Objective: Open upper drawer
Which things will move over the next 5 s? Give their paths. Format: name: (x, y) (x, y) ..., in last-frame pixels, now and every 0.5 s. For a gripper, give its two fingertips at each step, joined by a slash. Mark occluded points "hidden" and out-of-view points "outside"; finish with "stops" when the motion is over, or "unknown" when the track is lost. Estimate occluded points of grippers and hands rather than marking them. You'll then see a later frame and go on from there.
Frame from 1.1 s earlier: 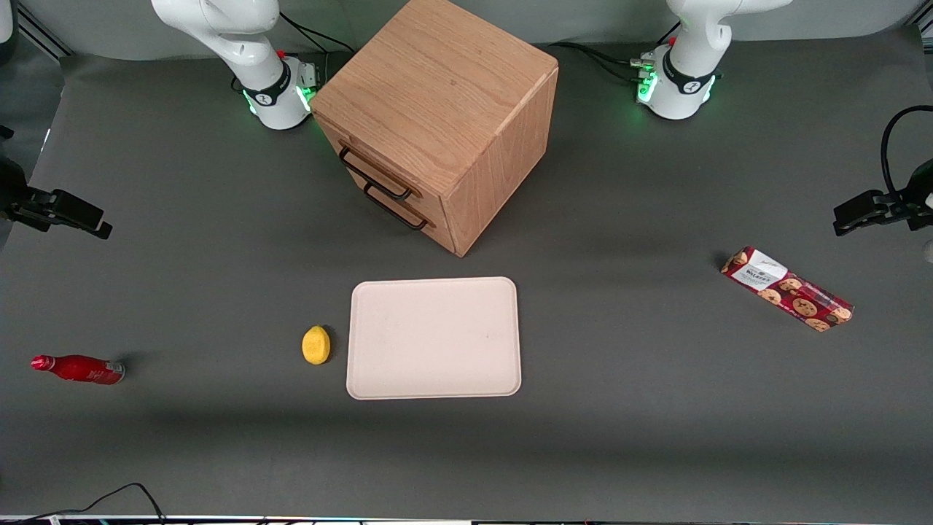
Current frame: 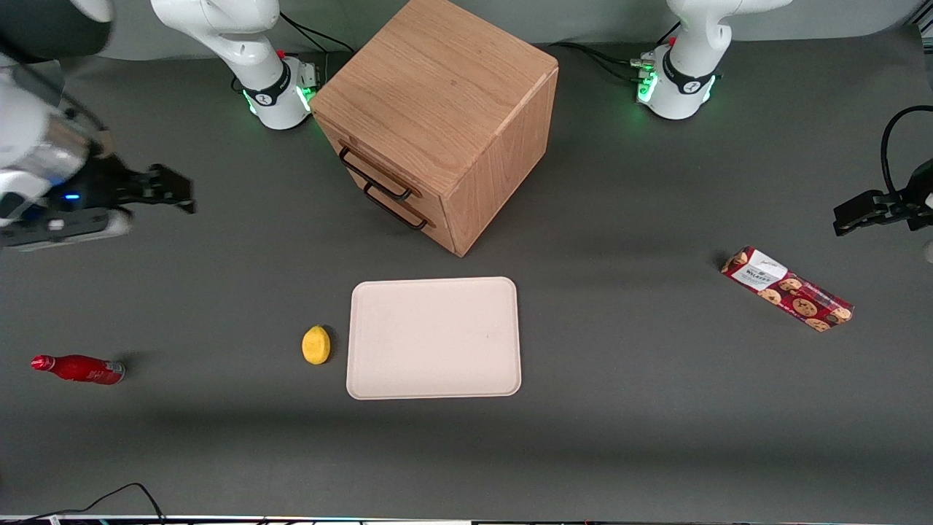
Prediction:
wooden upper drawer with black handle: (424, 133) (424, 133) (424, 133) (424, 133) (424, 133) (424, 133) (424, 133) (419, 140) (405, 155) (389, 172) (376, 186)
gripper: (133, 220)/(191, 209) (246, 223)/(294, 196) (318, 219)/(356, 187) (342, 214)/(374, 181) (348, 213)/(378, 180) (350, 212)/(379, 179) (353, 219)/(382, 186) (347, 226)/(376, 194) (330, 242)/(361, 211) (310, 261)/(343, 231) (298, 273)/(332, 244)

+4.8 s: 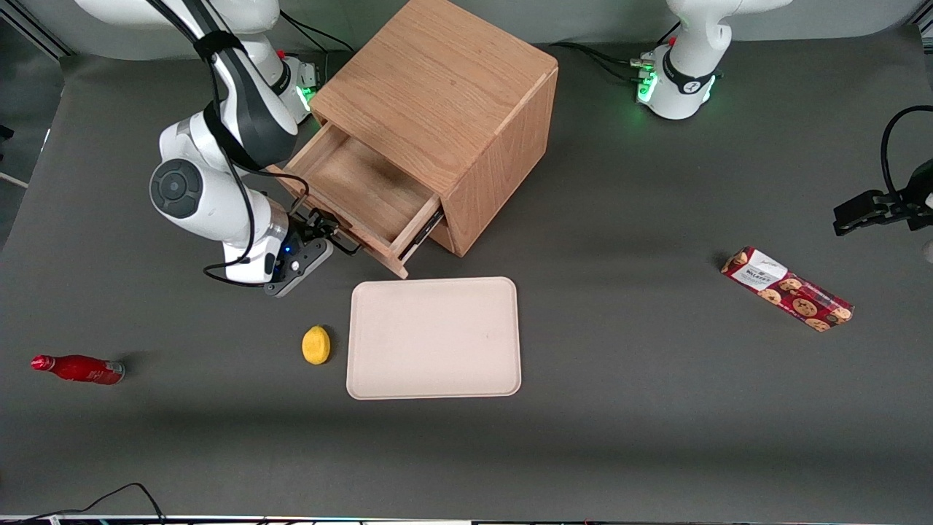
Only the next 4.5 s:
wooden upper drawer with black handle: (380, 181) (370, 193) (360, 203) (354, 209) (352, 212) (350, 214) (346, 218) stops
gripper: (302, 269)/(335, 239) (290, 281)/(325, 253) (277, 293)/(312, 265) (268, 301)/(305, 274) (263, 306)/(300, 278) (262, 307)/(300, 280) (254, 312)/(292, 285) (242, 316)/(282, 287) (181, 268)/(233, 252) (83, 194)/(139, 197)

